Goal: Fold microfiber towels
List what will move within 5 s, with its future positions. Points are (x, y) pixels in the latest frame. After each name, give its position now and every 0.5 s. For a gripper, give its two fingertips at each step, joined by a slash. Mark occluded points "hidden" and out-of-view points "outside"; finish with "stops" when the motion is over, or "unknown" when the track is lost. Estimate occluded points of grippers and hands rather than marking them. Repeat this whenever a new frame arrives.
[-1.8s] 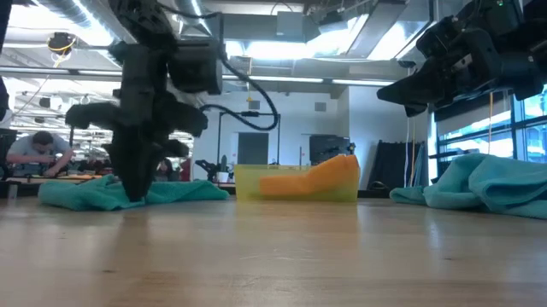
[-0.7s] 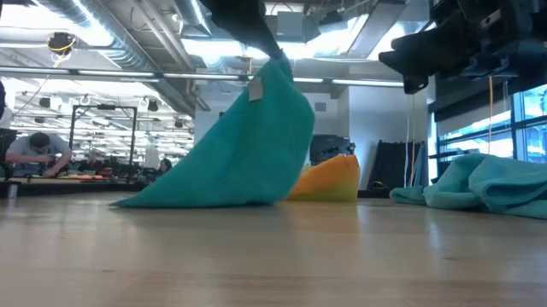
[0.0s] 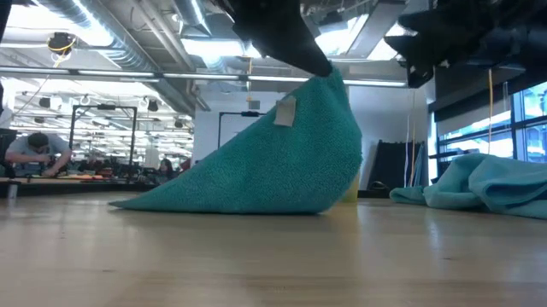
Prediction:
teal microfiber towel: (273, 162) (277, 153) (279, 153) (279, 153) (230, 161) (179, 171) (129, 183) (96, 191) stops
robot's left gripper: (329, 73)/(329, 73) (336, 57)/(336, 57) (336, 54)/(336, 54) (338, 53)/(338, 53) (247, 78)/(247, 78) (203, 28)/(203, 28) outside outside outside (5, 55)/(5, 55) (10, 56)/(10, 56)
robot's right gripper: (399, 19)/(384, 37) outside/(412, 13) (427, 14)/(405, 38) outside/(396, 7) outside outside/(295, 25) (276, 71)/(267, 87) (216, 114)/(208, 128) (146, 158)/(147, 165) (140, 186)/(146, 190) (156, 207)/(159, 208)

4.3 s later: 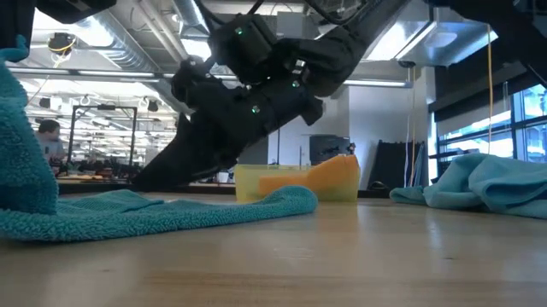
teal microfiber towel: (96, 191) (96, 190) (96, 189) (108, 187) (145, 177) (155, 174) (167, 177) (177, 175) (177, 175) (178, 175) (182, 175)
robot's left gripper: (4, 55)/(4, 55) (7, 55)/(7, 55) (10, 55)/(10, 55) (6, 58)/(6, 58) (30, 58)/(30, 58) (49, 58)/(49, 58) (79, 53)/(79, 53) (95, 47)/(95, 47) (103, 46)/(103, 46) (103, 45)/(103, 45) (114, 44)/(114, 44)
robot's right gripper: (136, 180)/(142, 185) (151, 203)/(156, 204) (152, 202)/(153, 203) (138, 149)/(138, 149) (213, 194)/(213, 194) (211, 176)/(210, 177) (229, 188)/(223, 185) (231, 188)/(226, 178) (214, 180)/(209, 177) (201, 168)/(198, 172) (226, 98)/(226, 109)

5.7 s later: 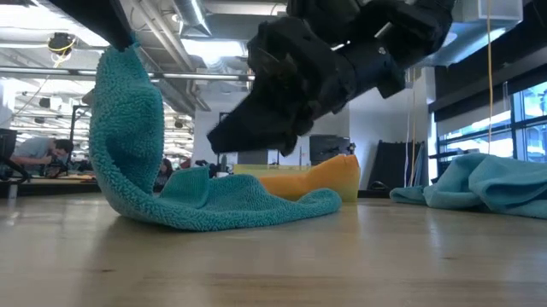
teal microfiber towel: (187, 177) (186, 177) (186, 177) (185, 177) (185, 177) (185, 177) (185, 176) (198, 164) (222, 140) (238, 124) (255, 107)
robot's left gripper: (129, 49)/(129, 49) (125, 47)/(125, 47) (121, 46)/(121, 46) (121, 46)/(121, 46) (121, 47)/(121, 47) (121, 47)/(121, 47) (122, 47)/(122, 47) (124, 52)/(124, 52) outside outside (183, 13)/(183, 13)
robot's right gripper: (211, 136)/(214, 146) (189, 167)/(195, 174) (193, 171)/(199, 177) (197, 171)/(203, 177) (197, 174)/(203, 180) (194, 167)/(200, 174) (197, 170)/(202, 174) (217, 127)/(217, 128) (279, 23)/(279, 23) outside (340, 25)/(340, 25)

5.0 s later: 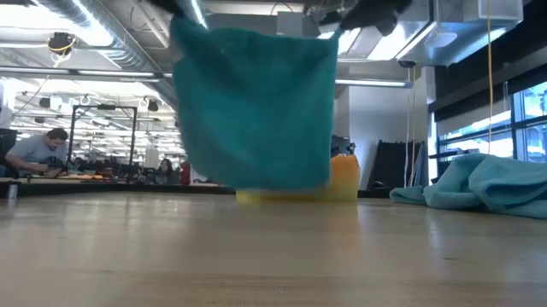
teal microfiber towel: (255, 107) (259, 161) (263, 174) (262, 170) (270, 187) (292, 200) stops
robot's left gripper: (183, 13)/(183, 13) (116, 107)/(116, 107) (90, 162)/(90, 162) (149, 120)/(149, 120) (158, 171)/(158, 171) (161, 181)/(161, 181) (185, 154)/(185, 157) (211, 142)/(211, 144) (203, 160)/(201, 163) (195, 173)/(183, 184) (193, 199)/(178, 217)
robot's right gripper: (340, 25)/(340, 25) (412, 75)/(412, 75) (470, 122)/(470, 122) (375, 123)/(375, 123) (364, 149)/(364, 149) (354, 170)/(356, 172) (344, 142)/(350, 151) (351, 110)/(352, 121) (355, 82)/(354, 95) (353, 79)/(353, 93) (361, 45)/(354, 64)

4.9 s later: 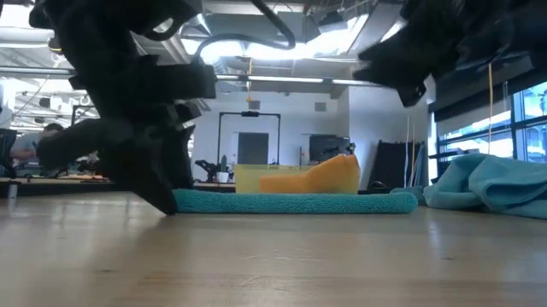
teal microfiber towel: (292, 201) (296, 202) (297, 186) (297, 176) (296, 176) (297, 176) (297, 176) (297, 176) (302, 176) (307, 176) (330, 180)
robot's left gripper: (190, 199)/(174, 215) (194, 200)/(189, 207) (258, 155)/(258, 155) (284, 117)/(284, 117) (281, 117)/(281, 117) (282, 117)/(282, 117) (237, 119)/(228, 116) (197, 152)/(173, 162) (198, 207)/(176, 229) (213, 199)/(194, 226) (211, 212)/(211, 212)
robot's right gripper: (358, 59)/(353, 77) (386, 37)/(369, 57) (339, 85)/(318, 94) (313, 103)/(298, 108) (280, 127)/(275, 122) (279, 128)/(277, 127) (278, 129)/(278, 129) (279, 131)/(279, 131) (279, 131)/(279, 131) (280, 131)/(280, 131) (318, 141)/(317, 141)

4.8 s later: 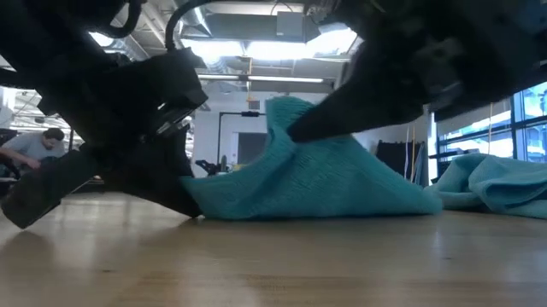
teal microfiber towel: (309, 177) (340, 185) (337, 191) (333, 192) (344, 193) (351, 209) (352, 218) (351, 216) (350, 215) (356, 210) (362, 206)
robot's left gripper: (203, 211)/(200, 215) (224, 201)/(223, 202) (241, 187)/(220, 205) (254, 208)/(225, 241) (259, 217)/(257, 221) (262, 218)/(262, 218) (265, 218)/(265, 218) (265, 226)/(265, 226) (264, 227)/(264, 227) (266, 226)/(266, 226) (268, 221)/(268, 221)
robot's right gripper: (292, 133)/(292, 133) (337, 139)/(336, 139) (345, 155)/(344, 155) (345, 154)/(344, 154) (357, 160)/(352, 160) (418, 155)/(381, 155) (523, 164)/(434, 161) (422, 216)/(353, 168) (446, 219)/(377, 165) (415, 275)/(355, 208) (409, 210)/(406, 207)

